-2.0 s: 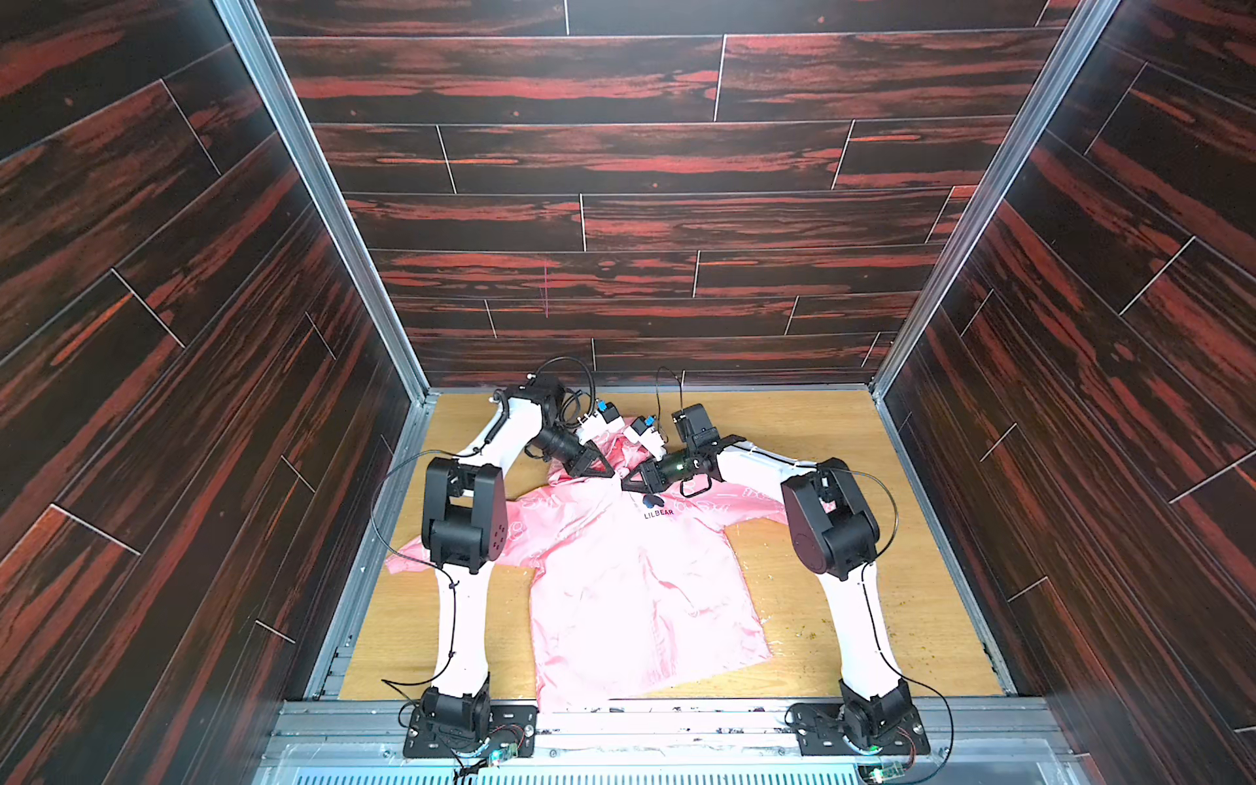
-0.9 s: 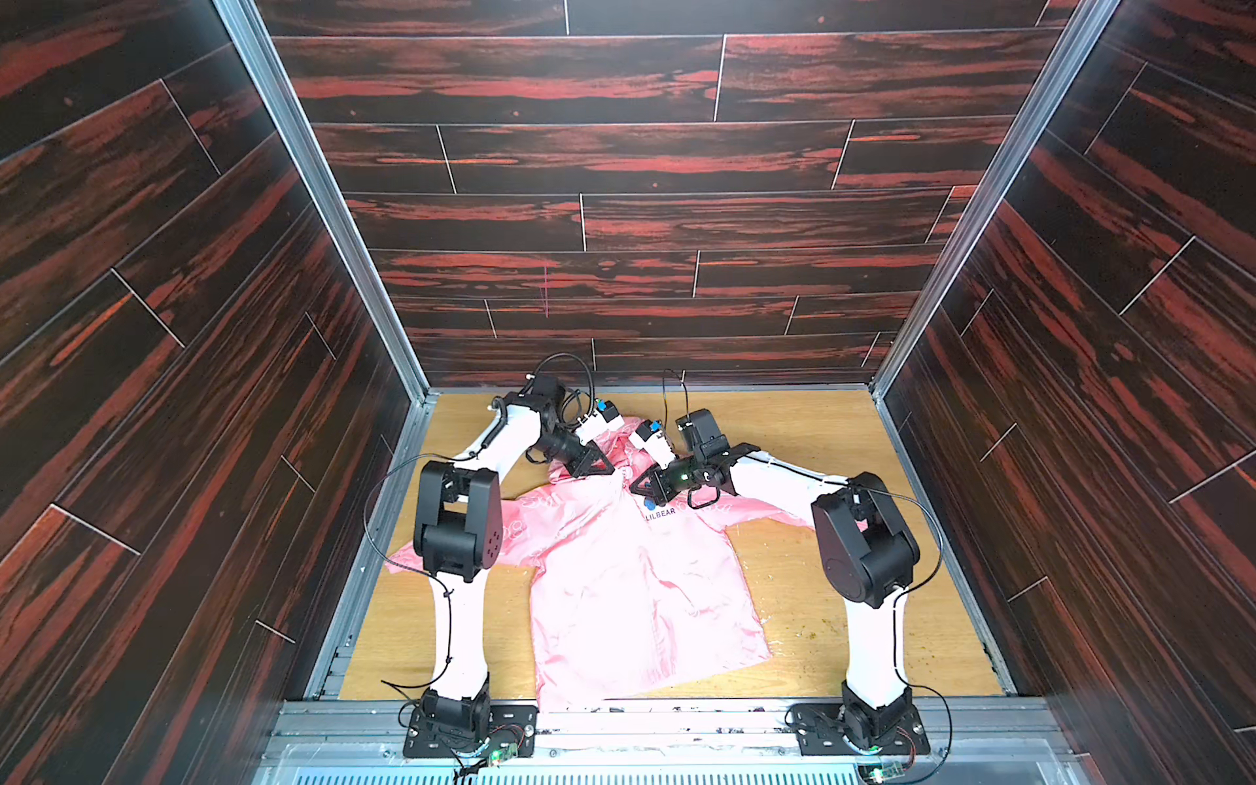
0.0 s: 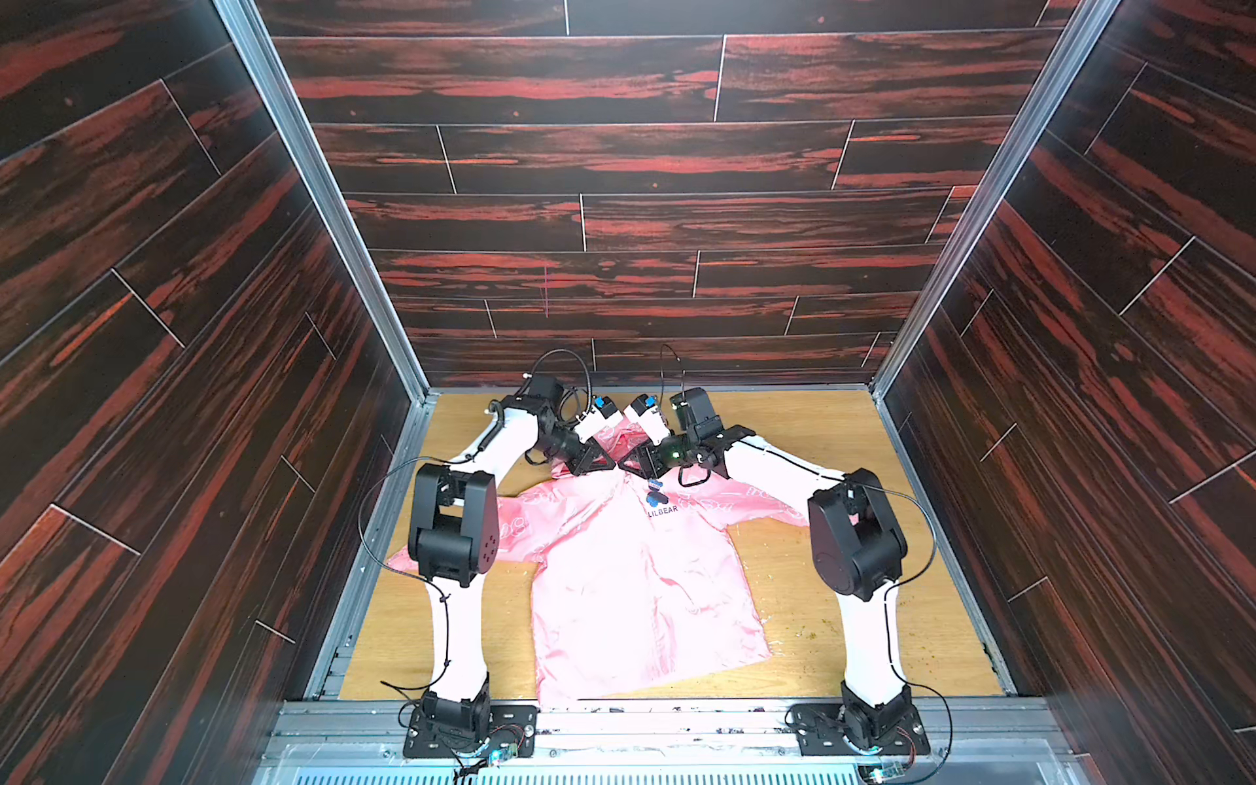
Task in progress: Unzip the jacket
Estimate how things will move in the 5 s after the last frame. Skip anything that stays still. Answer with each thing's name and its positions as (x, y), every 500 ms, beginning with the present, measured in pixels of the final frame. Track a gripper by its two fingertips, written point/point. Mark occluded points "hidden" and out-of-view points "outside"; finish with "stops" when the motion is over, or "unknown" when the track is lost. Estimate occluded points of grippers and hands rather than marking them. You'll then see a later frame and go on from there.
right gripper: (618, 461)/(620, 467) (621, 472)/(623, 478) (626, 474)/(627, 481) (630, 471)/(629, 480) (629, 473)/(627, 482) (626, 476)/(625, 483) (623, 479)/(623, 484) (621, 485)/(623, 490) (625, 492)/(627, 497) (625, 487)/(627, 492) (624, 483)/(626, 487)

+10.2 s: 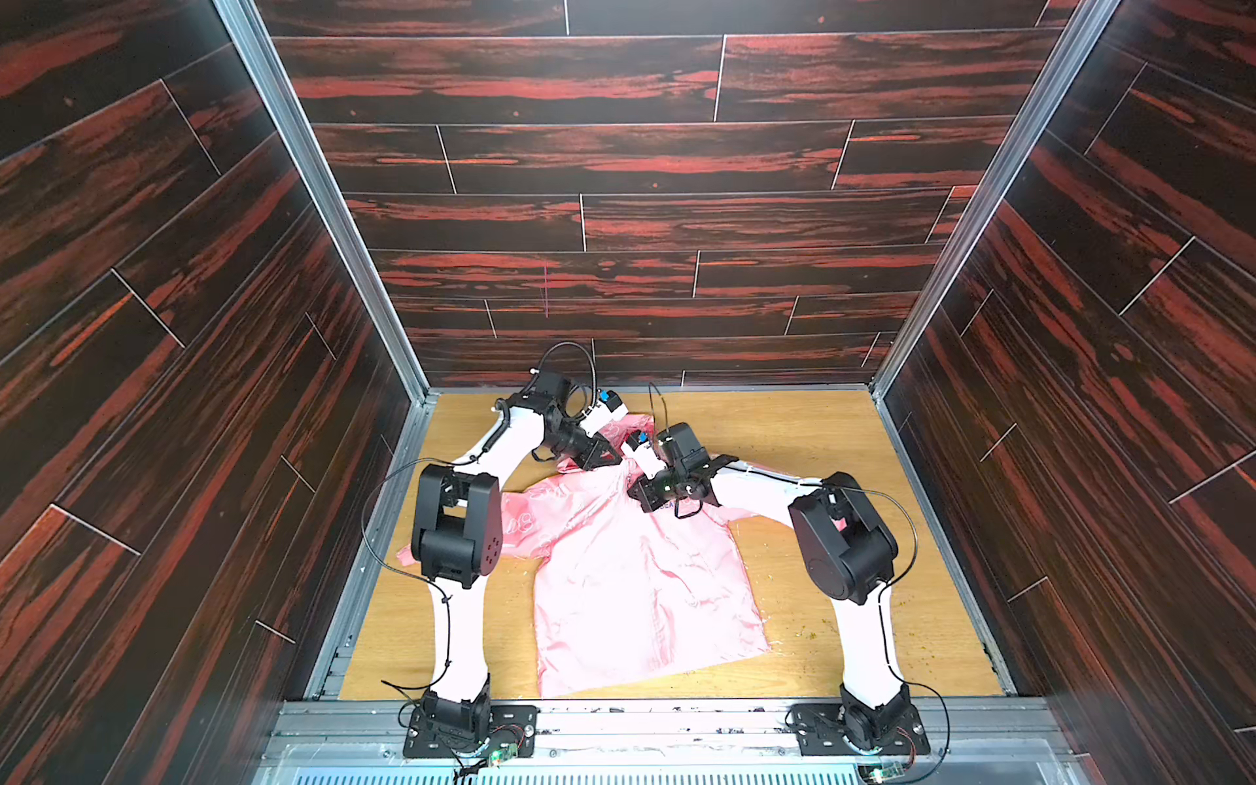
pink hooded jacket: (636, 549) (636, 540) (636, 536) (637, 531) (636, 527) (636, 530) (634, 530) (634, 530) (635, 530) (637, 528) (671, 528)
left gripper: (620, 461)/(622, 457) (616, 449)/(618, 445) (608, 447)/(610, 444) (603, 441)/(605, 436) (592, 438)/(595, 425) (567, 456)/(574, 424) (572, 553)/(575, 525) (573, 604)/(569, 579) (576, 600)/(575, 579) (584, 606)/(583, 580) (589, 621)/(586, 598)
right gripper: (626, 491)/(630, 497) (640, 524)/(646, 534) (644, 599)/(653, 610) (663, 683)/(675, 695) (683, 664)/(694, 679) (690, 525)/(691, 550) (742, 463)/(738, 479) (801, 469)/(805, 477) (815, 472)/(817, 480) (840, 477)/(842, 488) (864, 478)/(867, 490)

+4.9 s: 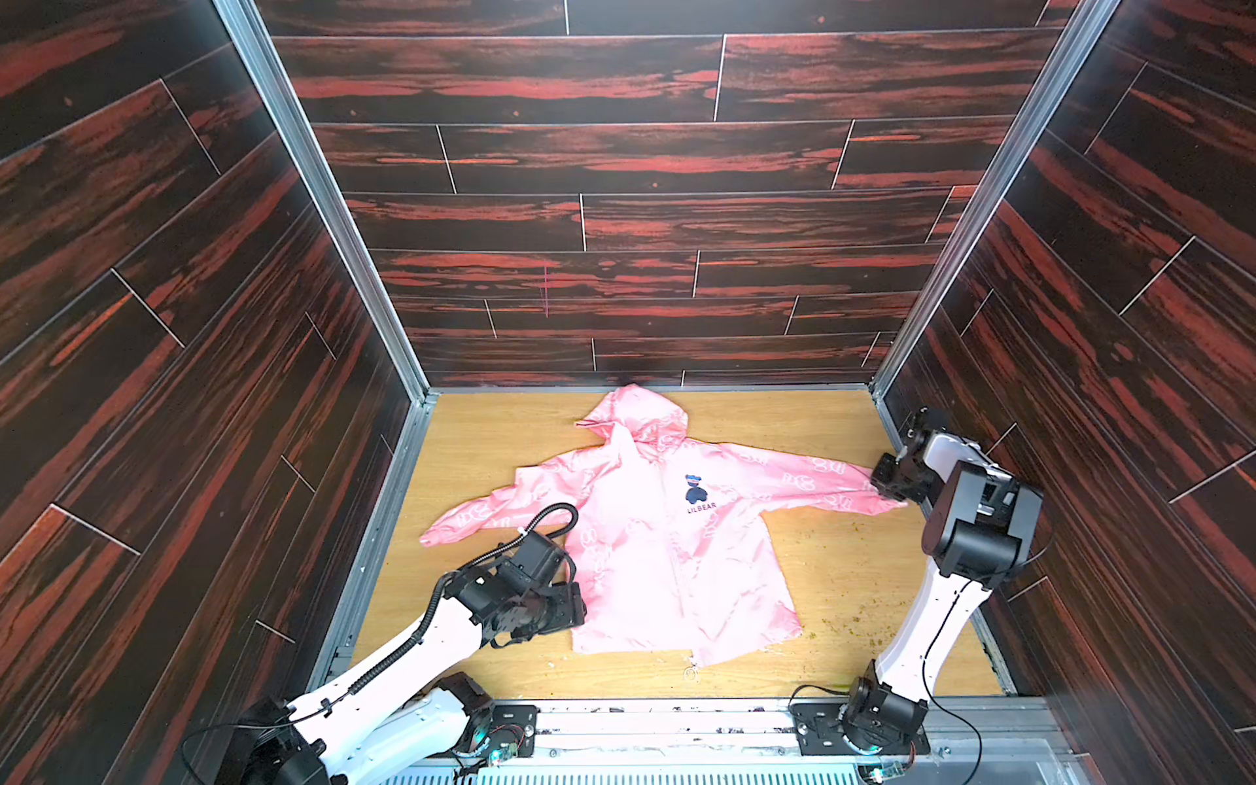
left gripper: (585, 620)/(581, 597) (607, 626)/(604, 605) (615, 636)/(613, 617) (597, 647)/(596, 626) (581, 640)/(583, 616) (582, 631)/(583, 611) (580, 626)/(580, 610) stops
right gripper: (873, 475)/(877, 487) (825, 491)/(827, 503) (780, 526)/(779, 537) (750, 566)/(748, 576) (735, 567)/(734, 577) (699, 580)/(701, 592) (671, 598)/(675, 610) (661, 612)/(667, 622) (659, 610)/(665, 620) (660, 602)/(666, 613) (658, 576)/(664, 590)

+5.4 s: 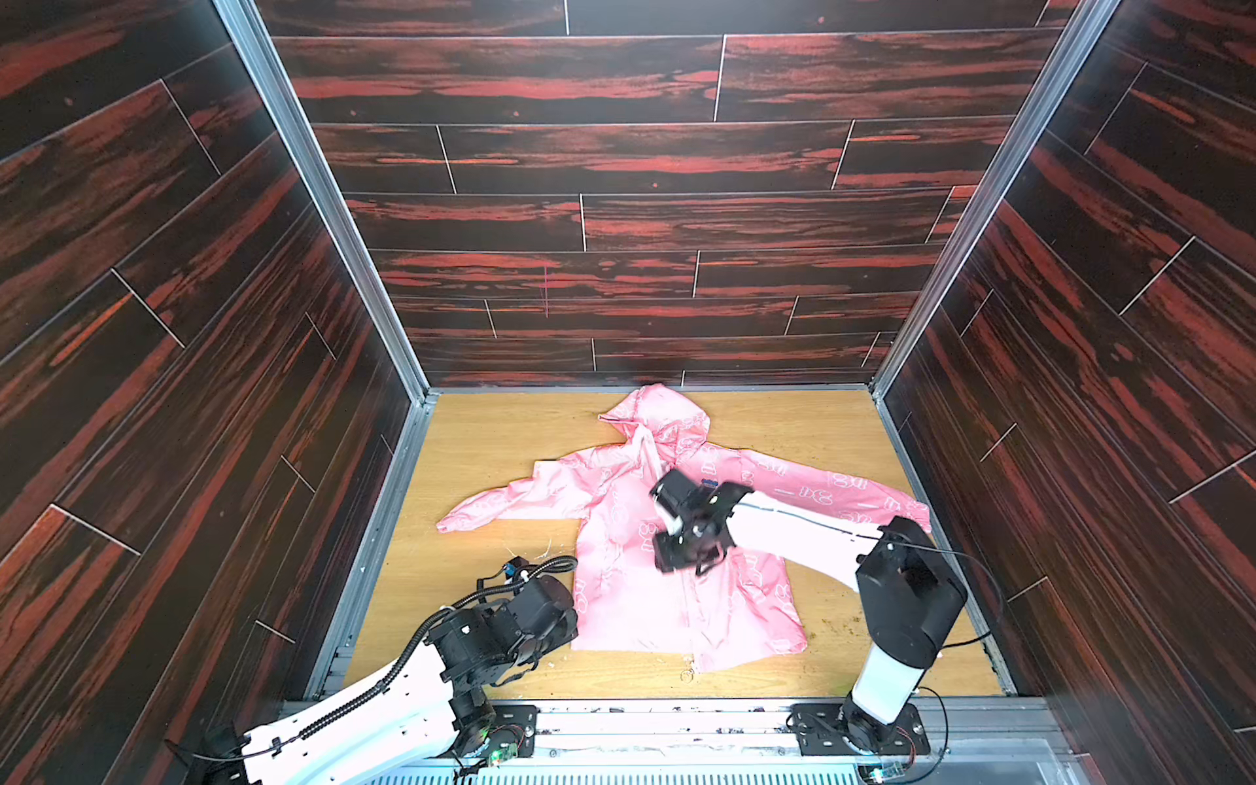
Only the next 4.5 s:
right gripper: (656, 555)/(661, 571) (655, 490)/(655, 501) (647, 479)/(648, 487) (647, 484)/(649, 489) (644, 507)/(646, 511) (650, 536)/(652, 540) (652, 560)/(654, 564) (656, 569)/(658, 574) (664, 586)/(666, 592) (662, 589)/(666, 597)

